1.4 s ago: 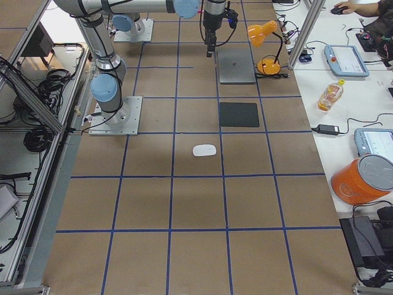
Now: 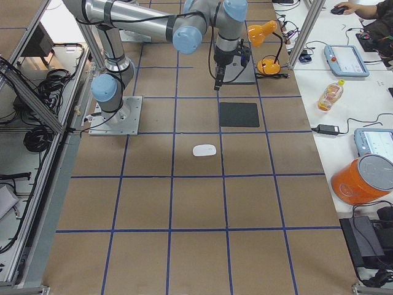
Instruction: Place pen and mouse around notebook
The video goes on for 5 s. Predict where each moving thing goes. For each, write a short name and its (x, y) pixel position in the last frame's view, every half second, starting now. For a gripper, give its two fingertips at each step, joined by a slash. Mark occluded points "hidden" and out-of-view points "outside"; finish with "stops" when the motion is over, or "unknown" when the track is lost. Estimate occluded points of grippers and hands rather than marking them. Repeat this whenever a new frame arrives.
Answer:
white computer mouse: (204, 150) (204, 150) (204, 150) (204, 150) (204, 150) (204, 150) (205, 150) (215, 139) (225, 128) (235, 118) (238, 115)
pink pen: hidden (197, 11) (197, 11) (197, 11) (198, 13) (198, 15) (199, 18) (198, 32) (198, 46) (197, 59) (196, 62)
right gripper: (217, 90)/(217, 85) (219, 130)/(219, 124) (211, 150)/(211, 143) (209, 156)/(209, 148) (208, 157)/(208, 149) (207, 158)/(207, 150) (207, 158)/(207, 150) (217, 146)/(217, 138) (227, 135)/(227, 127) (237, 123)/(237, 116) (240, 121)/(239, 113)
left gripper: outside (198, 2)/(198, 0) (196, 11)/(196, 7) (196, 13)/(196, 10) (198, 15)/(197, 12) (199, 17)/(198, 14) (200, 19)/(198, 17) (198, 32)/(199, 31) (197, 45)/(199, 45) (195, 58)/(200, 58) (194, 55)/(202, 57)

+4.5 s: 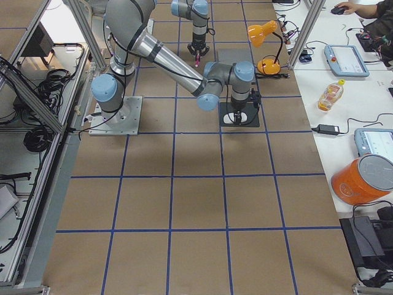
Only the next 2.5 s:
white computer mouse: (235, 118) (237, 115) (240, 112) stops
right gripper: (237, 124)/(237, 116) (240, 121)/(239, 113) (242, 118)/(242, 111) (243, 115)/(242, 107) (242, 110)/(242, 103) (229, 92)/(229, 86)

